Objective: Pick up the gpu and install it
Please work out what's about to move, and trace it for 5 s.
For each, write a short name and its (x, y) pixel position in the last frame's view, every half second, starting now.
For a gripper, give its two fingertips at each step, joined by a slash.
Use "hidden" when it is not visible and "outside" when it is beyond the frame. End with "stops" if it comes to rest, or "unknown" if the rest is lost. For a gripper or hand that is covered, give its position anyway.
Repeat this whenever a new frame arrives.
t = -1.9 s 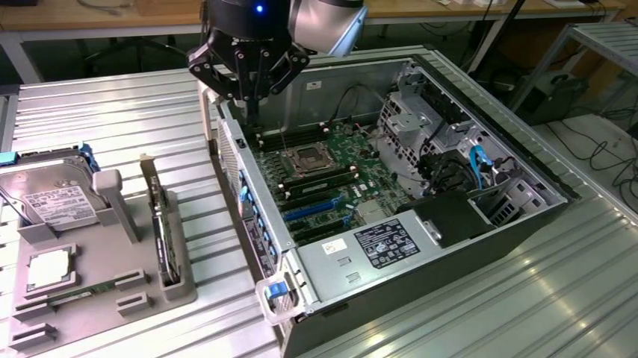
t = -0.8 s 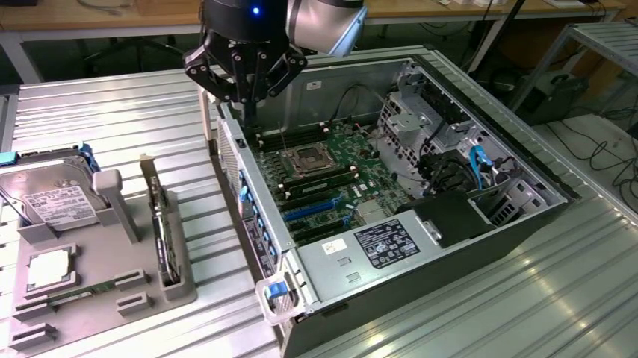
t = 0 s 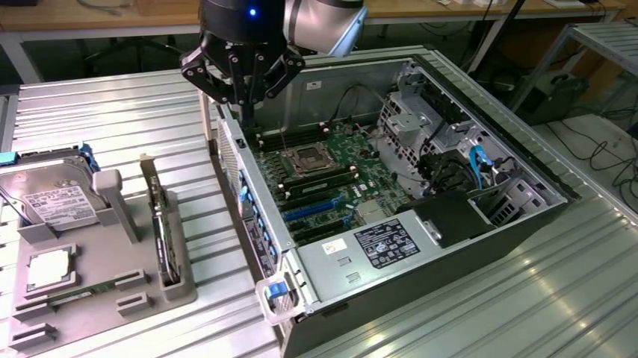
gripper: (248, 125)/(248, 125) (245, 127)/(245, 127) (241, 130)/(241, 130) (239, 131)/(238, 131) (237, 131)/(237, 132) (235, 132)/(235, 132) (234, 133)/(233, 133) (232, 134)/(232, 134) stops

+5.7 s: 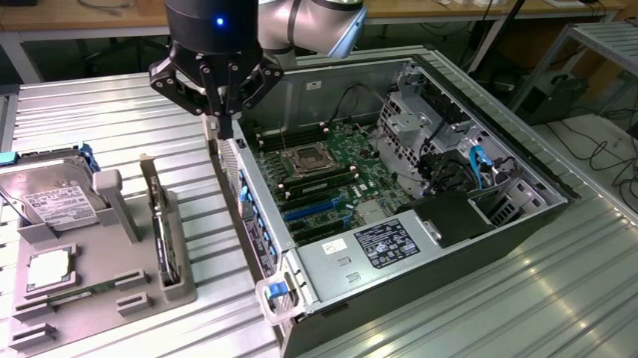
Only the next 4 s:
gripper: (227, 136)/(226, 136) (225, 137)/(225, 137) (222, 137)/(222, 138) (220, 138)/(219, 138) (217, 138)/(217, 138) (215, 139)/(215, 139) (213, 140)/(212, 140) (210, 141)/(209, 141) (206, 142)/(206, 142)

